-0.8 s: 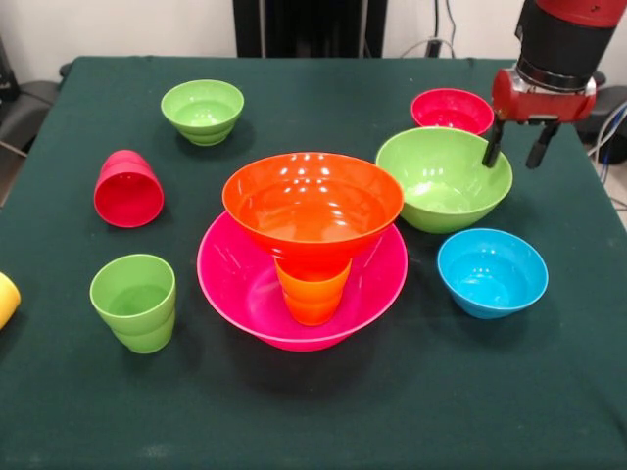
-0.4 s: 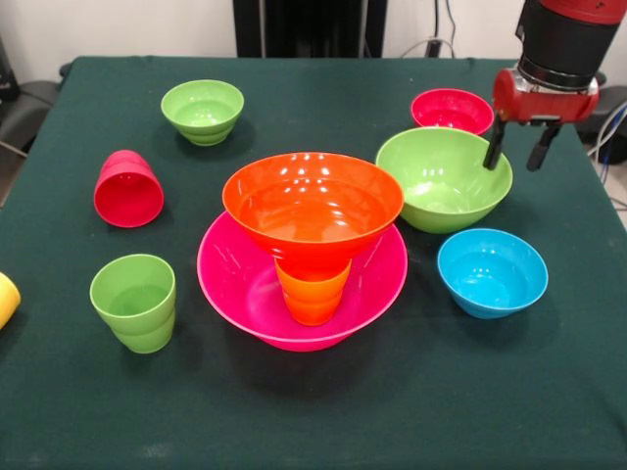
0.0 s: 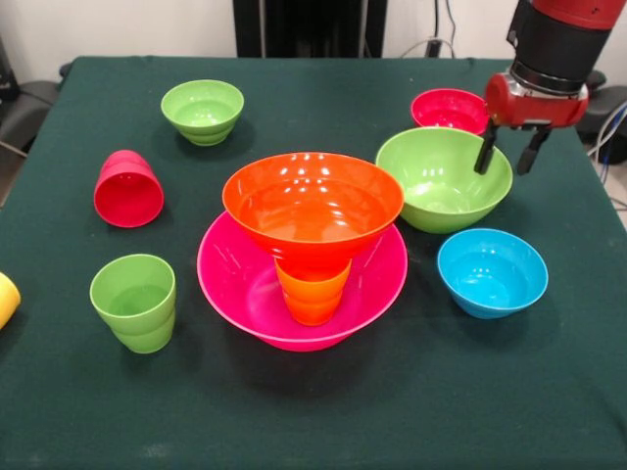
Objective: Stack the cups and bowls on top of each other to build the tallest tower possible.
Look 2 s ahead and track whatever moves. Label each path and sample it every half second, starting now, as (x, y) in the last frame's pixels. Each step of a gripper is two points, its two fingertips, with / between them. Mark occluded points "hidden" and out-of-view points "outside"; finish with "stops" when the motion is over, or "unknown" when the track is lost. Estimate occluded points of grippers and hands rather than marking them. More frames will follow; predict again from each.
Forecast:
large green bowl: (444, 179) (436, 180) (434, 180) (434, 183) (420, 185)
red and black robot gripper: (479, 172)/(522, 173) (461, 180)/(505, 182) (448, 186)/(491, 188) (434, 185)/(477, 188) (441, 187)/(466, 188)

